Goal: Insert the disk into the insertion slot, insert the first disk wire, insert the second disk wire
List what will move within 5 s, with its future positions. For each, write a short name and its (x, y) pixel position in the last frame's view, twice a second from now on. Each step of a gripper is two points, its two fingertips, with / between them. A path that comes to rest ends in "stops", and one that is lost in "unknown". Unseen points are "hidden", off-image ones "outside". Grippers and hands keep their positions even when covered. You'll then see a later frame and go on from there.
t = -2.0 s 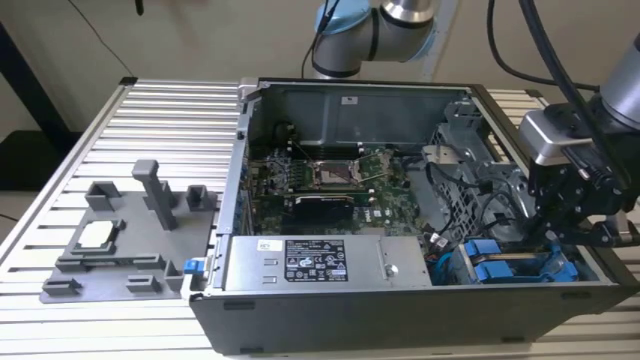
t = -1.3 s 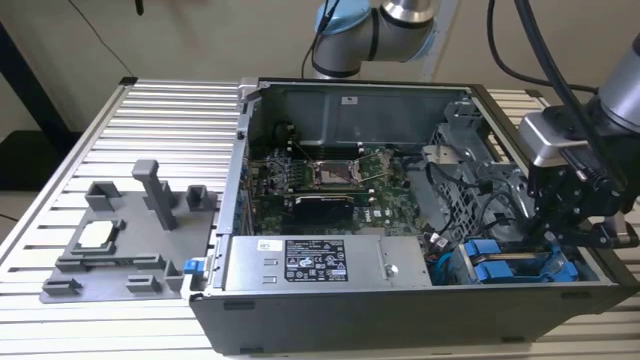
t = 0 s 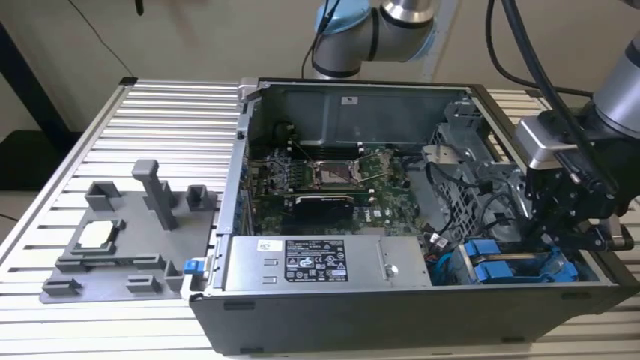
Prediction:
gripper: (531, 237)/(535, 244) (528, 235)/(536, 247) (530, 231)/(538, 243) (535, 224)/(543, 236) (543, 215)/(552, 227) (550, 206)/(560, 219) (551, 205)/(561, 218) (551, 204)/(560, 217) (545, 196)/(553, 208) (538, 187)/(546, 198) (532, 180)/(541, 190)

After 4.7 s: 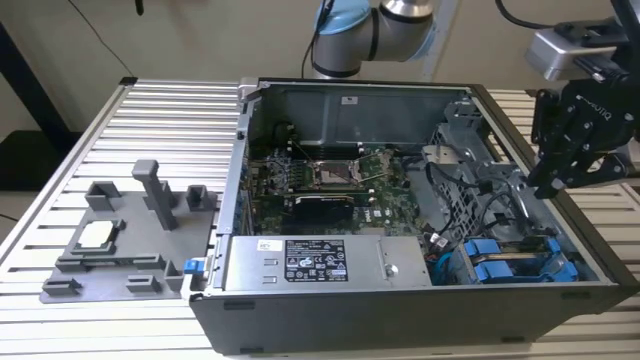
gripper: (535, 184)/(544, 195) (531, 177)/(539, 188) (525, 176)/(532, 186) (515, 176)/(522, 187) (507, 177)/(514, 187) (503, 177)/(511, 187) (497, 176)/(504, 185) (491, 174)/(499, 183) (490, 175)/(498, 184) (487, 174)/(496, 183) (481, 174)/(490, 183)

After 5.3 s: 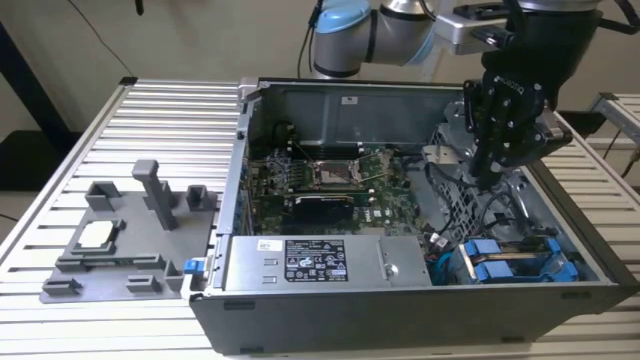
black disk cable with connector: (460, 182) (460, 182) (460, 182) (459, 182) (458, 182) (458, 182) (459, 184) (460, 185) (463, 190) (468, 195) (474, 200)
gripper: (478, 175)/(486, 184) (476, 177)/(484, 186) (476, 179)/(484, 188) (477, 182)/(485, 191) (477, 184)/(484, 191) (479, 186)/(483, 190) (479, 187)/(482, 190) (480, 188)/(483, 191) (486, 198)/(489, 201) (494, 209)/(498, 212) (504, 218)/(508, 221)

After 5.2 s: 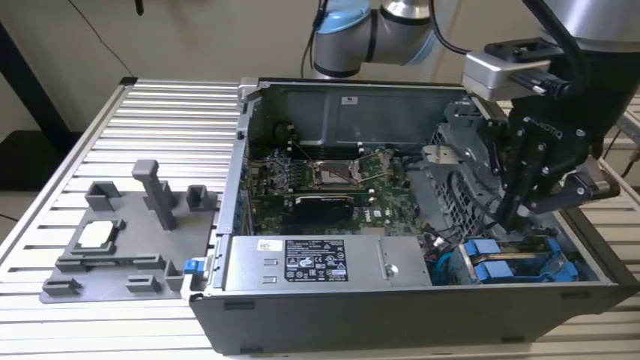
black disk cable with connector: (477, 202) (487, 205) (496, 206) (499, 207) (500, 206) (497, 202) (494, 199) (492, 195) stops
gripper: (509, 221)/(512, 225) (521, 227)/(525, 231) (533, 230)/(537, 234) (541, 232)/(545, 236) (540, 231)/(544, 235) (535, 225)/(538, 229) (529, 218)/(532, 222) (524, 211)/(527, 215) (520, 204)/(522, 208) (519, 203)/(521, 207) (518, 211)/(521, 216)

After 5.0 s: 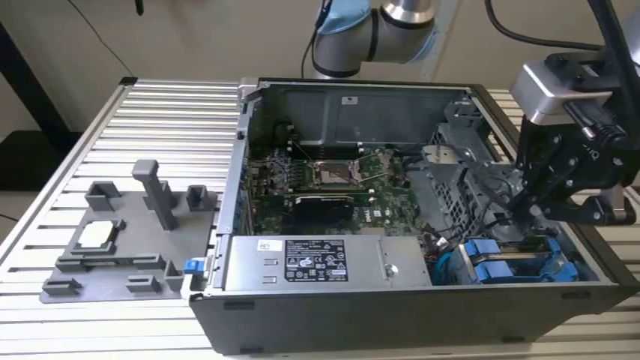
gripper: (518, 211)/(521, 216) (516, 214)/(518, 219) (520, 218)/(523, 222) (525, 222)/(528, 227) (522, 217)/(525, 222) (524, 221)/(526, 226) stops

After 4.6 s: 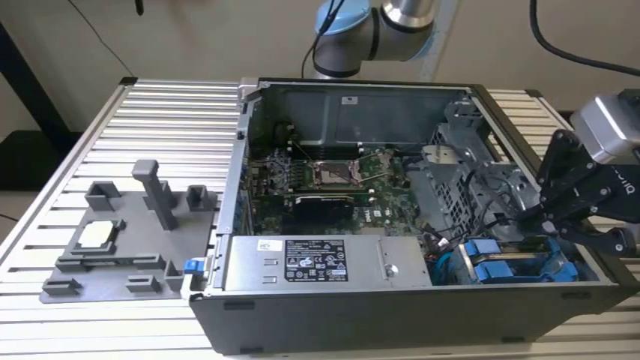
gripper: (527, 221)/(529, 226) (523, 224)/(525, 229) (521, 227)/(523, 231) (521, 227)/(523, 232) (520, 229)/(522, 233) (518, 231)/(520, 235) (517, 232)/(519, 237) stops

